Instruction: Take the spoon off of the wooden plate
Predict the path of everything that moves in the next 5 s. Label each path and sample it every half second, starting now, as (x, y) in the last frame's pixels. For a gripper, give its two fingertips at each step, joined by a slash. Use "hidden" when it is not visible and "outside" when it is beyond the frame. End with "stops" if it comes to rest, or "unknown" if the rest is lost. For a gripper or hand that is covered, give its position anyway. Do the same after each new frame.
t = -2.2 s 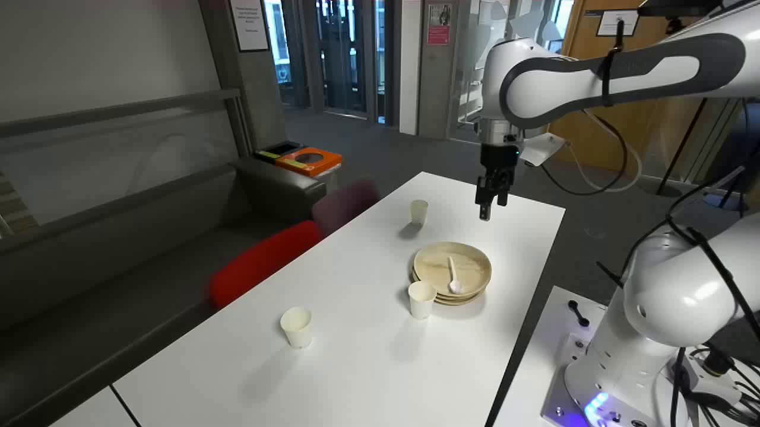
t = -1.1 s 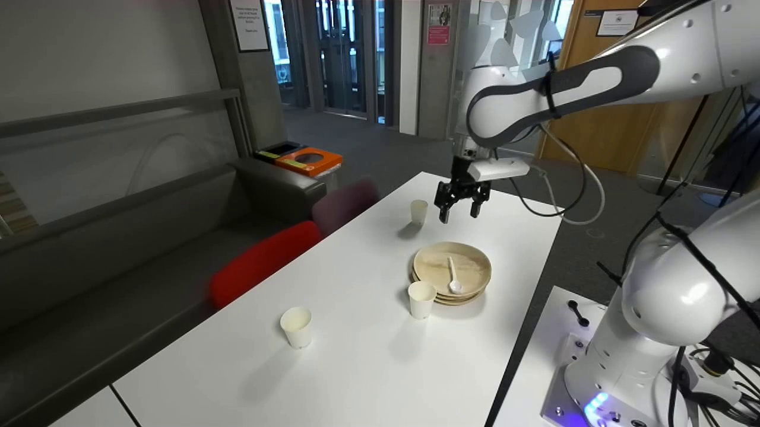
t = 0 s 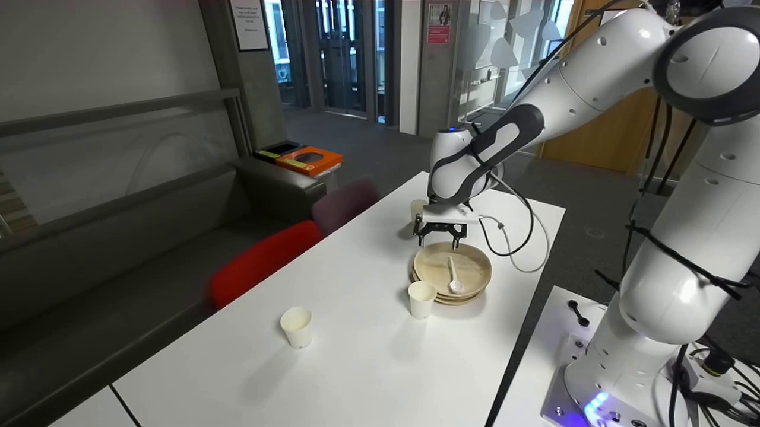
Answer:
gripper: (452, 248)/(423, 246) (450, 254)/(422, 253) (449, 265)/(422, 266) (453, 268)/(427, 270) (455, 269)/(430, 271) (456, 269)/(430, 271) (462, 270)/(436, 272) (466, 266)/(439, 268) stops

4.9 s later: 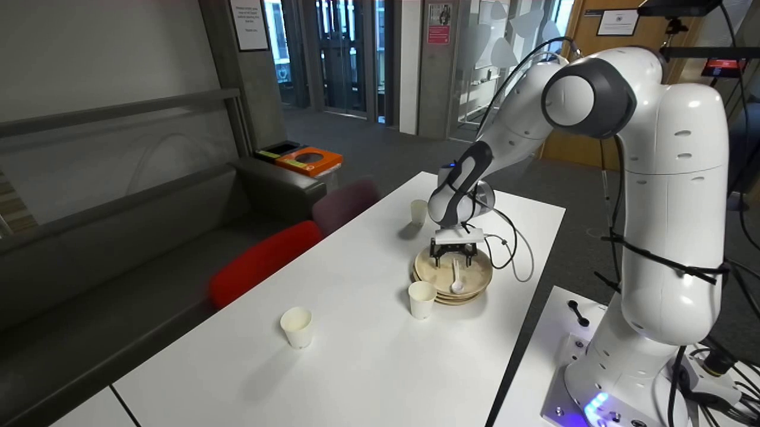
gripper: (466, 265)/(440, 266) (464, 269)/(443, 270) (456, 271)/(450, 272) (455, 271)/(451, 272) (453, 269)/(450, 269) (451, 260)/(449, 260) (452, 260)/(449, 260) (451, 265)/(448, 265) (454, 273)/(451, 273) (459, 273)/(444, 273) (460, 274)/(441, 274)

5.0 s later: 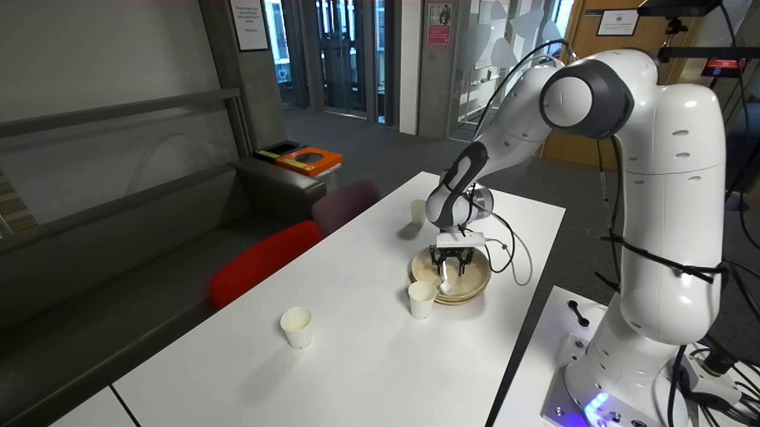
white plastic spoon: (444, 279) (447, 281) (449, 282) (450, 282) (449, 280) (448, 278) (446, 264) (446, 230) (452, 213) (459, 217) (450, 225)
gripper: (460, 274)/(441, 274) (458, 276)/(439, 278) (457, 278)/(440, 280) (453, 279)/(442, 281) (448, 280)/(446, 281) (448, 278)/(445, 278) (445, 263)/(442, 263) (447, 232)/(445, 232) (458, 216)/(455, 215) (466, 221)/(464, 220) (455, 227)/(453, 226)

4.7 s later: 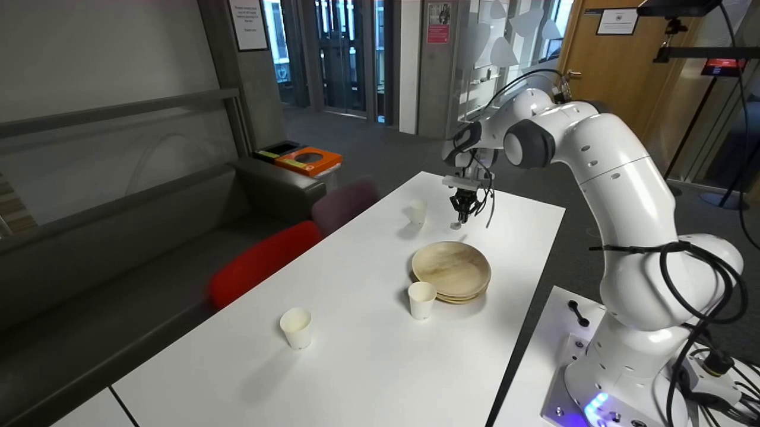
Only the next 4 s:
white plastic spoon: (458, 219) (446, 228) (443, 234) (446, 234) stops
gripper: (464, 223)/(462, 222) (452, 229)/(450, 229) (448, 235)/(446, 235) (451, 233)/(449, 233) (454, 233)/(448, 233) (458, 231)/(441, 229) (460, 208)/(437, 207) (472, 180)/(448, 183) (469, 175)/(447, 184)

